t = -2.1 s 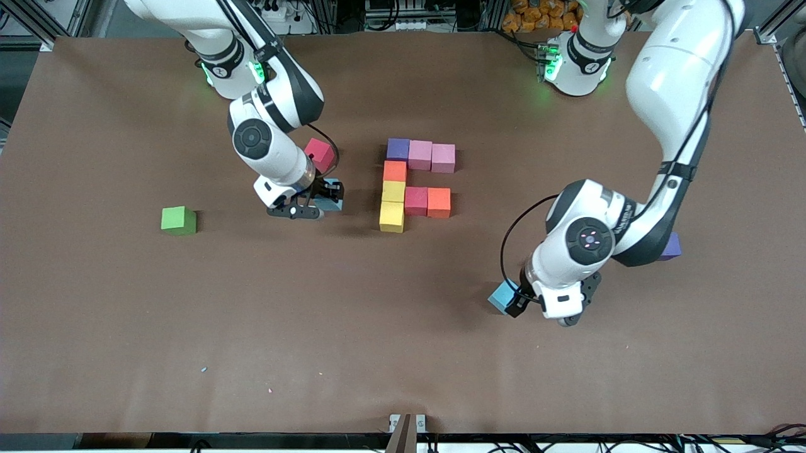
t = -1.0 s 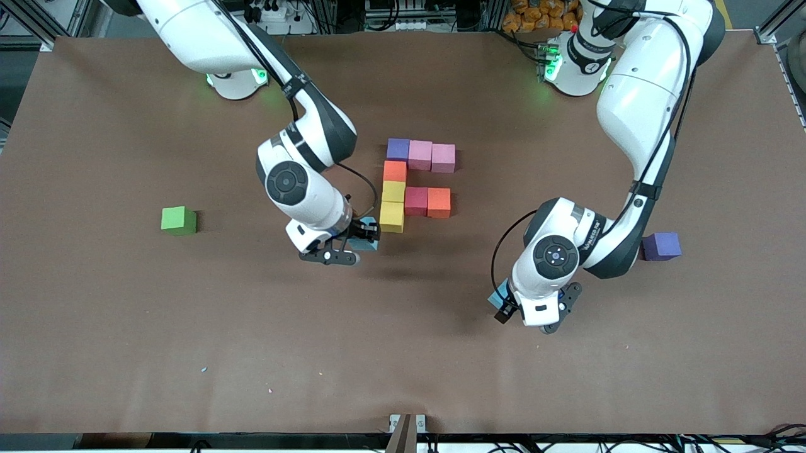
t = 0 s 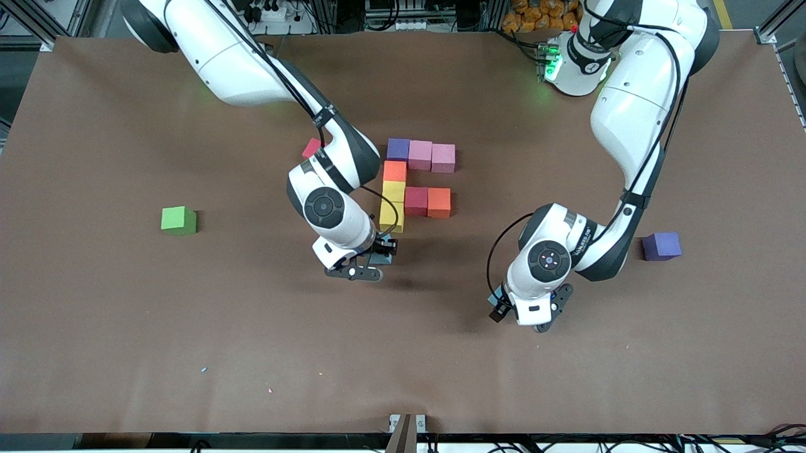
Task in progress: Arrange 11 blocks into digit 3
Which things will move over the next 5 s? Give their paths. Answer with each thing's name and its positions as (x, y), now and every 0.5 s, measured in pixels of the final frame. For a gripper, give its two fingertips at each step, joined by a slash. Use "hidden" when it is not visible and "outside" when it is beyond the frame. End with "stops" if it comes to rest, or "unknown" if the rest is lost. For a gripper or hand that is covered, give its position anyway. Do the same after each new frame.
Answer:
light blue block: (380, 250) (386, 250) (388, 249) (389, 245) (390, 243) stops
light blue block: (505, 297) (505, 297) (505, 297) (505, 297) (504, 298) (502, 298) (501, 298) (499, 296) (497, 292) (495, 285) (496, 280)
robot's left gripper: (498, 313)/(517, 285) (501, 314)/(519, 286) (501, 314)/(519, 286) (501, 311)/(516, 288) (502, 310)/(514, 292) (502, 311)/(513, 294) (501, 312)/(512, 294) (499, 310)/(510, 292) (499, 306)/(508, 286) (498, 300)/(505, 279) (499, 295)/(504, 273)
robot's right gripper: (368, 252)/(386, 254) (374, 252)/(392, 253) (375, 250)/(393, 252) (379, 248)/(397, 249) stops

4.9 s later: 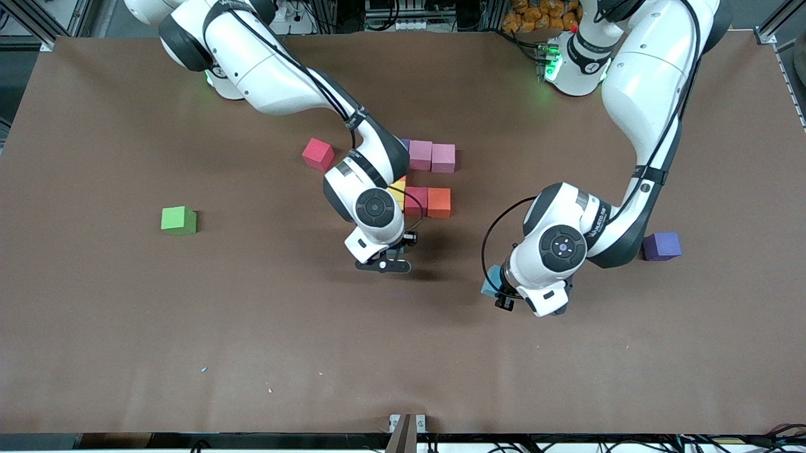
light blue block: (496, 281) (494, 276) (492, 272) (492, 272) (490, 271) (481, 269) (471, 265) (459, 259) (446, 254) (438, 250) (431, 248)
robot's left gripper: (500, 296)/(505, 275) (498, 290)/(503, 268) (496, 287)/(500, 265) (496, 287)/(500, 264) (496, 286)/(497, 263) (489, 283)/(488, 260) (477, 279)/(476, 256) (466, 273)/(465, 251) (451, 264)/(450, 243) (443, 262)/(442, 241) (436, 260)/(435, 240)
robot's right gripper: (381, 243)/(400, 244) (381, 243)/(399, 244) (381, 243)/(399, 244) (378, 242)/(402, 244) (374, 242)/(407, 244) (376, 243)/(409, 246) (373, 238)/(408, 240) (352, 233)/(390, 234) (300, 234)/(339, 231) (230, 218)/(273, 215) (169, 199)/(215, 199)

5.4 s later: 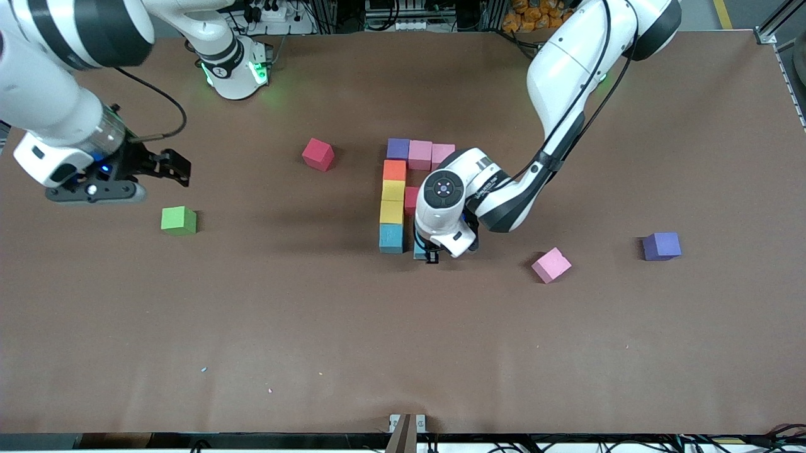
robot's left gripper: (430, 257)/(429, 237) (427, 255)/(427, 236) (425, 254)/(424, 235) (423, 254)/(422, 234) (424, 254)/(422, 235) (423, 255)/(422, 235) (420, 254)/(418, 235) (418, 254)/(416, 234) (417, 253)/(415, 234) (417, 259)/(415, 228) (418, 258)/(416, 227)
robot's right gripper: (137, 184)/(185, 182) (95, 162)/(144, 158) (49, 157)/(99, 153) (37, 148)/(89, 143) (45, 150)/(97, 144) (33, 160)/(88, 155) (32, 166)/(87, 160) (34, 163)/(89, 157) stops

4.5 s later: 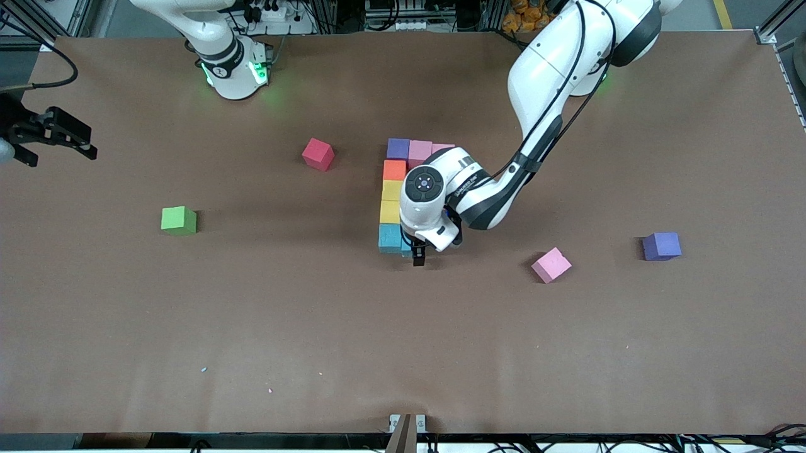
robot's left gripper: (417, 259)/(414, 228) (418, 258)/(416, 226) (423, 252)/(422, 218) (459, 254)/(464, 220) (511, 258)/(528, 226) (541, 263)/(566, 236) (546, 273)/(572, 250) (544, 276)/(569, 255) (541, 277)/(566, 256) (545, 274)/(561, 261) (538, 280)/(553, 265)

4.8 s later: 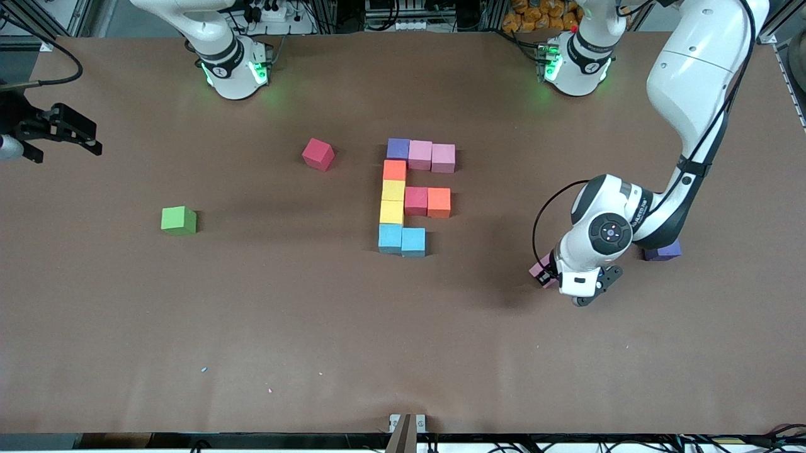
pink block: (548, 269) (521, 267) (494, 264) (478, 259) (462, 254) (455, 252) (450, 250) (446, 247) (443, 244) stops
robot's left gripper: (543, 277)/(558, 264) (517, 280)/(529, 261) (495, 276)/(501, 255) (480, 272)/(482, 250) (465, 265)/(465, 244) (457, 262)/(457, 241) (451, 260)/(451, 239) (447, 257)/(447, 236) (444, 254)/(444, 233) stops

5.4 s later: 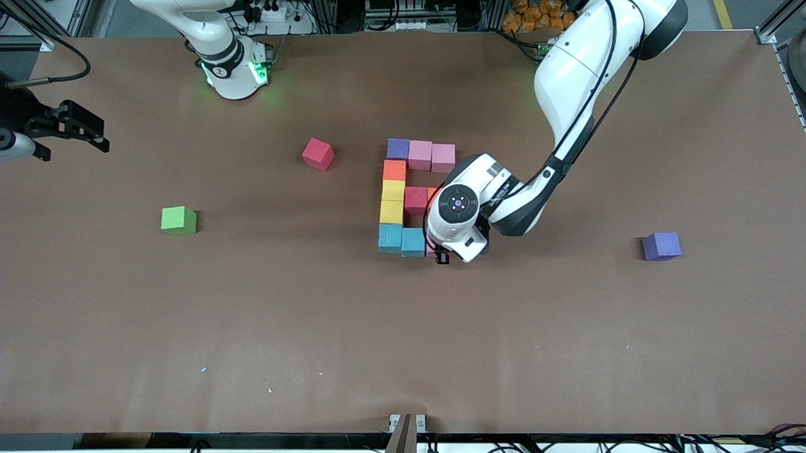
robot's left gripper: (439, 253)/(438, 233) (438, 252)/(437, 232) (438, 252)/(437, 232) (437, 254)/(436, 228) (435, 259)/(435, 226) (433, 257)/(433, 223) (433, 247)/(436, 212) (440, 237)/(448, 201) (467, 232)/(481, 195) (505, 214)/(529, 179) (565, 202)/(600, 170)

